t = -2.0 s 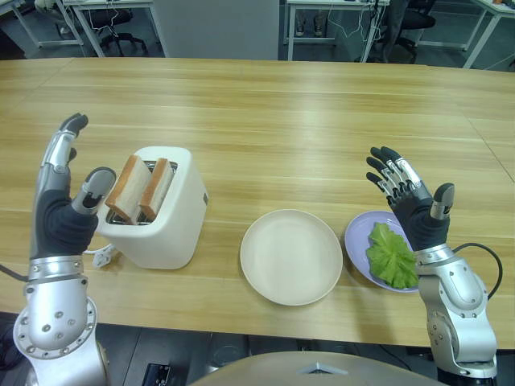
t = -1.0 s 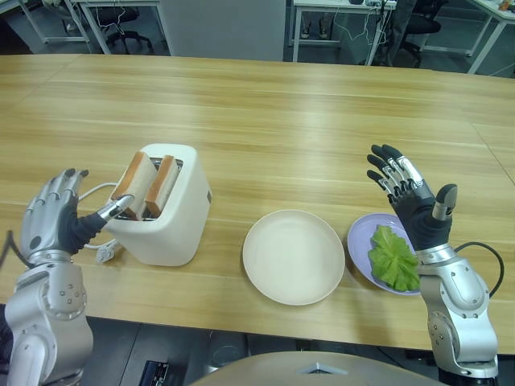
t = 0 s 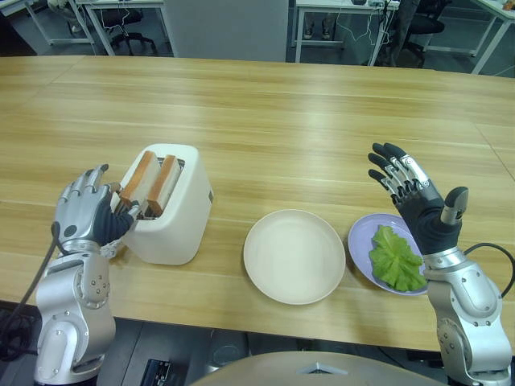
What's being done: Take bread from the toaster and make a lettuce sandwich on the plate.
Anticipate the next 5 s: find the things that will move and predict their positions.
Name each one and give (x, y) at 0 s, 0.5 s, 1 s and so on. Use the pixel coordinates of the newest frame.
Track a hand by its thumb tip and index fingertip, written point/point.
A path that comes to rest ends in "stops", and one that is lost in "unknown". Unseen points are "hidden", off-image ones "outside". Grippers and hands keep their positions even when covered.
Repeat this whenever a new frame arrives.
white bread slice: (141, 184) (136, 170) (131, 156) (136, 131) (210, 135) (296, 192) (298, 228) (303, 258) stops
green lettuce leaf: (396, 259) (398, 260) (400, 262) (401, 262) (402, 262) (402, 262) (400, 260) (398, 258) (398, 252) (372, 237) (336, 247)
left robot hand: (137, 206)/(117, 187) (121, 177)/(105, 164) (106, 149)/(92, 140) (95, 115)/(84, 108) (158, 114)/(150, 106) (259, 168)/(253, 161) (271, 207)/(266, 199) (284, 240)/(278, 231) (293, 235)/(271, 208) (271, 218)/(241, 174) (230, 218)/(192, 174)
right robot hand: (462, 190)/(386, 145) (461, 190)/(384, 145) (461, 190)/(382, 145) (460, 188)/(380, 141) (436, 200)/(378, 142) (404, 233)/(380, 166) (412, 259)/(392, 204) (416, 281)/(401, 236) (413, 259)/(401, 239) (387, 233)/(377, 216) (349, 247)/(339, 227)

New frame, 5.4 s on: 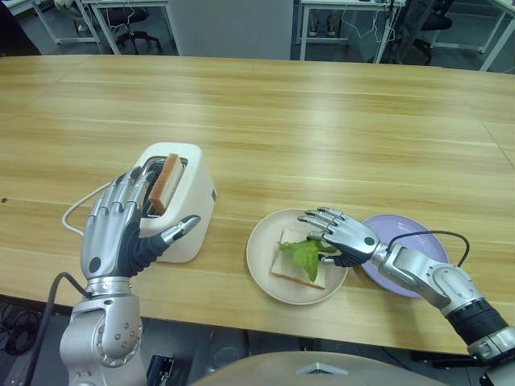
white bread slice: (302, 260) (302, 260) (302, 260) (302, 260) (303, 260) (303, 261) (306, 260) (309, 258) (308, 253) (310, 244) (312, 240)
white bread slice: (167, 186) (168, 185) (168, 185) (205, 190) (241, 194) (278, 199) (301, 243) (312, 254) (311, 248) (311, 240) (312, 234)
green lettuce leaf: (307, 254) (305, 256) (303, 257) (304, 258) (305, 258) (306, 259) (309, 259) (312, 257) (311, 252) (313, 243) (315, 240)
beige plate: (299, 257) (299, 257) (299, 257) (299, 257) (300, 257) (300, 257) (302, 257) (305, 256) (305, 250) (307, 241) (311, 237)
left robot hand: (198, 219)/(153, 173) (193, 212)/(152, 176) (188, 205)/(151, 179) (214, 204)/(188, 177) (240, 203)/(225, 176) (266, 203)/(262, 174) (294, 234)/(290, 213) (303, 243)/(299, 226) (298, 236)/(293, 220) (310, 221)/(310, 177) (315, 259)/(306, 208)
right robot hand: (319, 259)/(308, 236) (315, 276)/(298, 231) (311, 294)/(287, 226) (330, 305)/(297, 232) (348, 317)/(307, 238) (367, 328)/(317, 244) (366, 347)/(302, 282) (338, 344)/(289, 288) (305, 314)/(280, 268) (302, 273)/(284, 243) (327, 232)/(309, 223)

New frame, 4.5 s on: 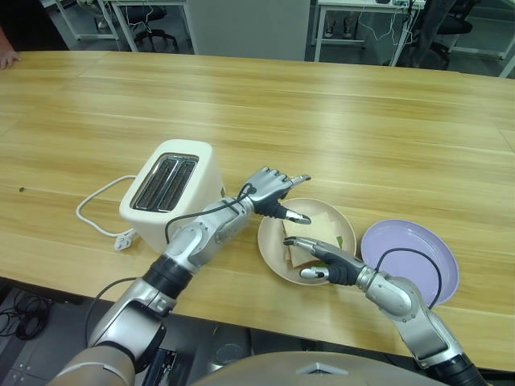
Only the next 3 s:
white bread slice: (310, 244) (312, 240) (299, 244) (299, 244) (302, 244) (302, 226) (299, 198)
white bread slice: (311, 240) (312, 234) (300, 239) (300, 239) (302, 239) (302, 222) (299, 193)
green lettuce leaf: (313, 243) (315, 240) (302, 243) (302, 243) (305, 243) (304, 226) (302, 198)
beige plate: (307, 241) (311, 237) (295, 241) (294, 242) (297, 242) (297, 225) (296, 196)
left robot hand: (310, 221)/(310, 177) (315, 259)/(306, 208) (287, 293)/(278, 240) (276, 304)/(273, 263) (268, 309)/(273, 285) (265, 287)/(272, 270) (266, 245)/(271, 231)
right robot hand: (302, 273)/(284, 243) (327, 232)/(309, 223) (338, 254)/(312, 239) (331, 282)/(310, 269) (319, 312)/(306, 303) (309, 297)/(300, 288) (300, 253)/(292, 241)
human hand: (20, 60)/(10, 67) (18, 56)/(6, 63) outside outside (59, 9)/(56, 14) outside outside

